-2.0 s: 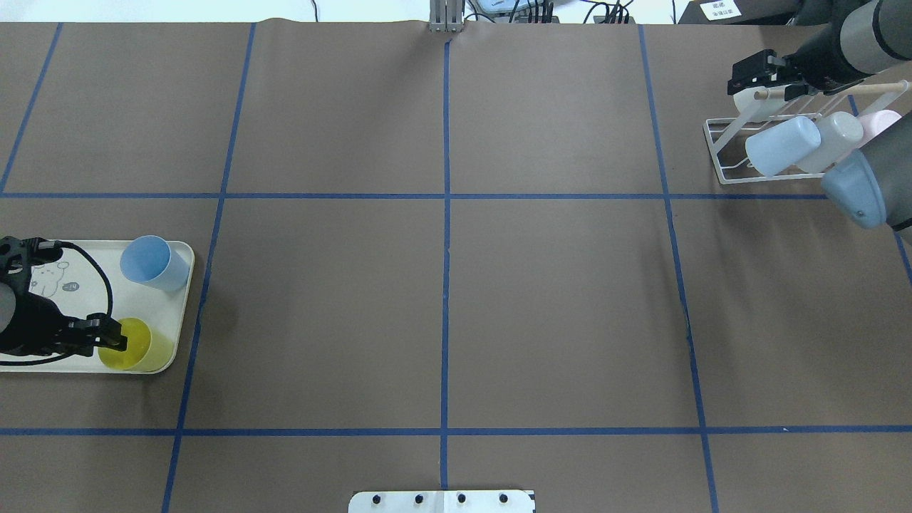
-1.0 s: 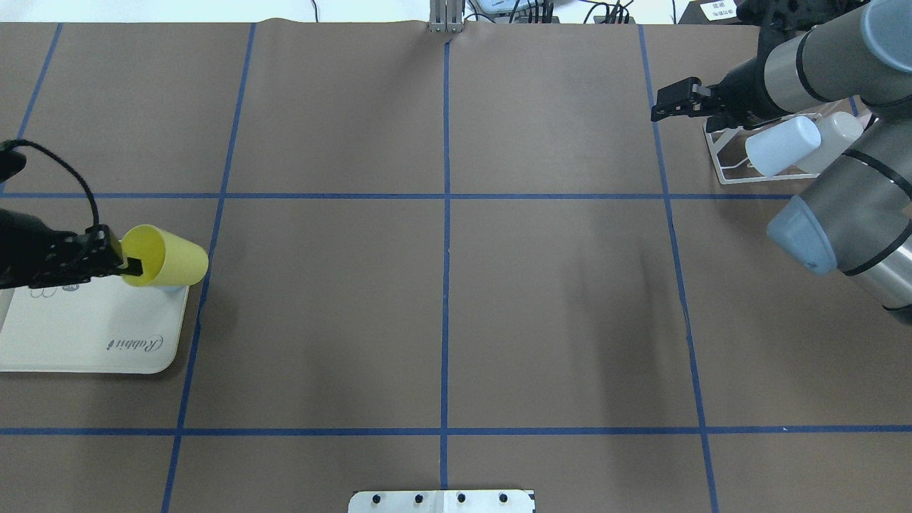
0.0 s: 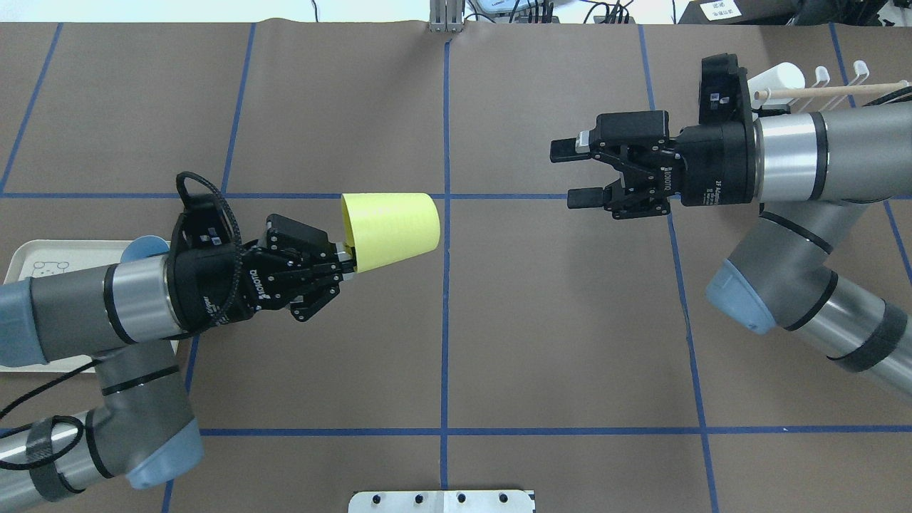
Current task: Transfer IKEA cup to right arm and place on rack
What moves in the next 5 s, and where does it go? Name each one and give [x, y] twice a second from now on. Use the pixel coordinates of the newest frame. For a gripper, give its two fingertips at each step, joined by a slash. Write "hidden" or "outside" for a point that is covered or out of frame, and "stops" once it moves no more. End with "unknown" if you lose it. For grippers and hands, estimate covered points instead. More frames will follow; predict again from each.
yellow cup: [389, 229] [433, 260] [445, 270] [453, 272] [454, 273] [455, 267] [465, 248] [526, 183] [630, 113] [753, 34] [816, 6]
robot's left gripper: [377, 254]/[376, 253] [428, 291]/[427, 290] [440, 300]/[439, 298] [447, 300]/[446, 298] [447, 299]/[446, 298] [448, 302]/[443, 292] [436, 313]/[412, 260] [398, 279]/[374, 228] [392, 269]/[367, 217] stops
robot's right gripper: [551, 154]/[568, 196] [510, 177]/[507, 234] [491, 207]/[484, 265] [484, 222]/[478, 279] [470, 247]/[468, 296] [464, 256]/[462, 296] [469, 243]/[467, 283] [525, 170]/[519, 210] [650, 98]/[650, 126] [766, 16]/[784, 38] outside

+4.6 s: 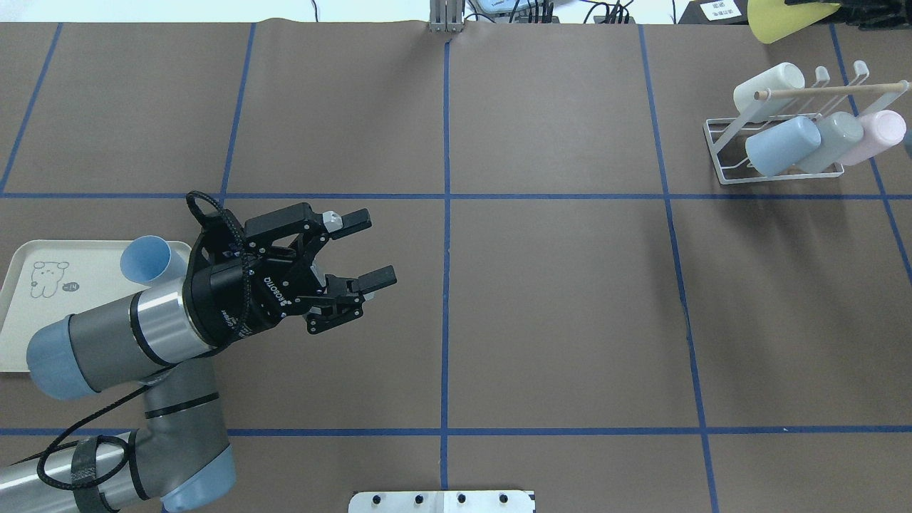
yellow cup: [788, 10] [827, 4] [854, 6] [849, 29] [845, 44] [843, 51] [841, 59] [832, 70] [818, 84] [812, 90] [812, 90]
robot's left gripper: [394, 270]/[370, 219] [395, 271]/[372, 221] [396, 275]/[376, 226] [398, 276]/[379, 227] [399, 276]/[380, 228] [400, 275]/[381, 228] [400, 275]/[382, 227] [397, 271]/[378, 224] [349, 264]/[337, 229] [260, 218]/[272, 197] [181, 184]/[214, 178]
robot's right gripper: outside/[810, 16] outside outside [845, 28]/[883, 28] [841, 41]/[878, 44] [836, 48]/[872, 51] [831, 57]/[868, 60] [826, 57]/[875, 60] [818, 47]/[868, 51] [807, 47]/[857, 53] [802, 58]/[851, 64]

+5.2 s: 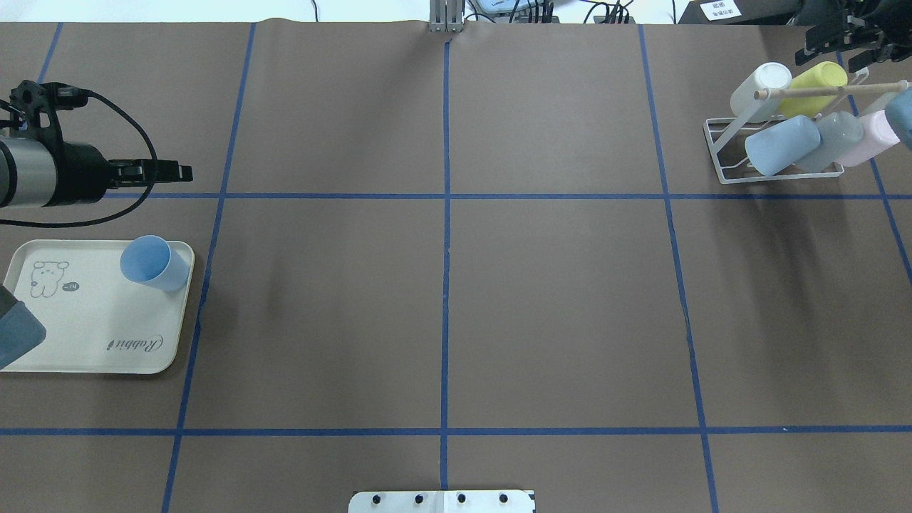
light blue cup: [154, 264] [154, 264] [154, 264] [155, 264] [157, 264] [150, 248] [137, 224] [198, 200] [302, 175] [377, 197] [417, 203]
robot's left gripper: [150, 179]/[189, 177] [98, 219]/[142, 221] [97, 246]/[142, 248] [123, 265]/[164, 268] [139, 270]/[158, 271] [149, 269]/[151, 270] [124, 228]/[126, 227] [198, 192]/[200, 192] [310, 200]/[311, 198] [407, 221]/[407, 218] [448, 221]/[448, 218]
robot's right gripper: [799, 60]/[849, 66] [797, 61]/[846, 67] [798, 63]/[847, 68] [798, 63]/[847, 69] [798, 63]/[847, 69] [797, 63]/[846, 69] [787, 59]/[836, 67] [726, 57]/[772, 76] [664, 51]/[696, 89] [633, 66]/[651, 107] [616, 85]/[613, 126]

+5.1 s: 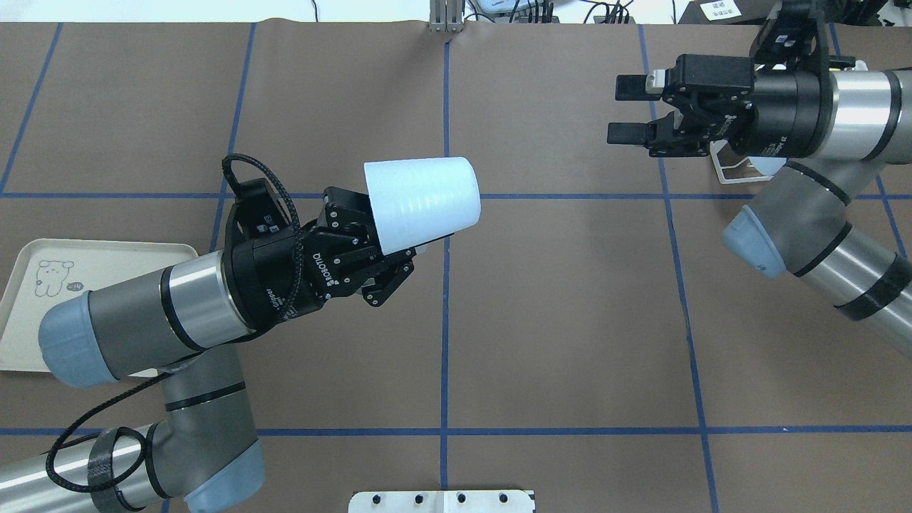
light blue cup: [420, 202] [444, 200] [463, 199] [479, 197] [495, 196] [503, 193] [508, 191] [511, 192] [515, 193] [524, 197] [540, 203]
robot's left gripper: [450, 221]/[450, 218] [469, 220]/[468, 217] [492, 215]/[492, 212] [509, 212]/[509, 209] [520, 215]/[519, 212] [526, 212]/[526, 209] [534, 209]/[534, 207] [534, 210]/[534, 207] [530, 229]/[528, 188] [523, 227]/[521, 187] [486, 238]/[481, 198]
robot's right gripper: [612, 90]/[606, 131] [588, 120]/[570, 159] [557, 133]/[541, 163] [545, 150]/[532, 168] [543, 155]/[529, 172] [543, 159]/[528, 175] [537, 165]/[524, 180] [531, 169]/[522, 182] [533, 171]/[523, 182] [541, 174]/[530, 185] [561, 183]/[547, 193]

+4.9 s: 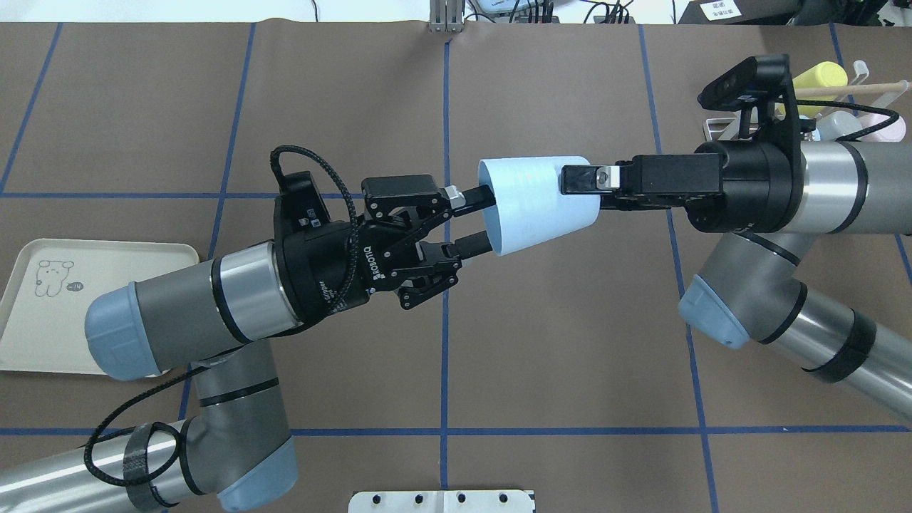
light blue cup: [537, 202] [558, 200] [593, 150] [636, 98] [740, 28] [823, 2] [875, 0] [892, 20] [884, 40] [878, 49] [878, 54]
robot's left gripper: [494, 235]/[489, 195] [458, 245]/[450, 204] [422, 257]/[407, 194] [393, 248]/[374, 182] [391, 247]/[373, 183] [390, 247]/[374, 184] [389, 247]/[374, 186] [388, 250]/[374, 190] stops
robot's right gripper: [557, 181]/[544, 191] [575, 185]/[561, 195] [607, 148]/[592, 160] [674, 48]/[665, 70] outside/[756, 8] outside outside [901, 2]/outside [880, 32]/outside [872, 37]/[908, 24] [872, 42]/[908, 29]

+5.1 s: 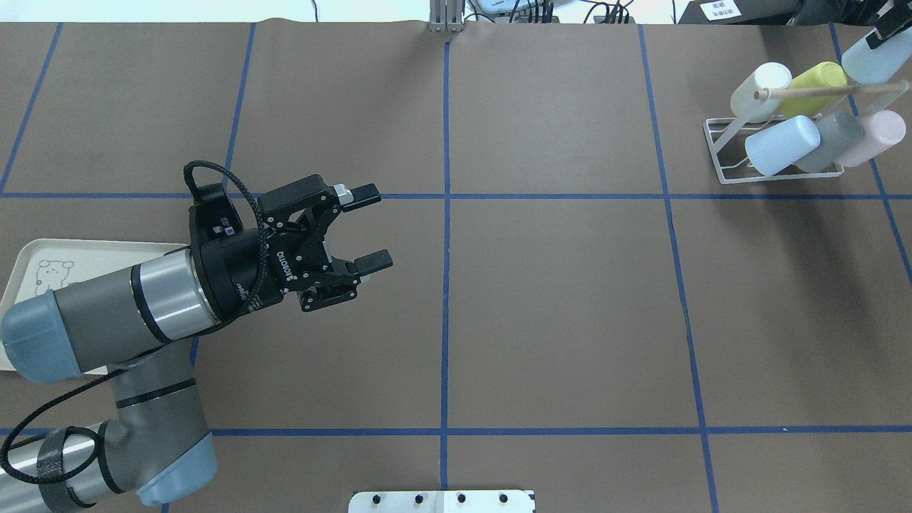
light blue cup: [878, 54] [877, 61] [876, 68] [873, 75] [869, 81] [861, 85] stops
robot's left gripper: [390, 253]/[378, 195] [391, 254]/[380, 195] [392, 253]/[381, 194] [392, 253]/[381, 194] [393, 252]/[381, 193] [393, 250]/[381, 191] [370, 236]/[370, 189] [223, 180]/[250, 155] [43, 124]/[98, 129] outside outside
robot's right gripper: [872, 43]/[908, 29] [871, 47]/[907, 34] [864, 57]/[900, 43] [858, 66]/[893, 52] [854, 73]/[889, 59] [848, 72]/[897, 53] [854, 64]/[903, 43] [874, 89]/outside [877, 101]/outside [883, 106]/outside [902, 117]/outside

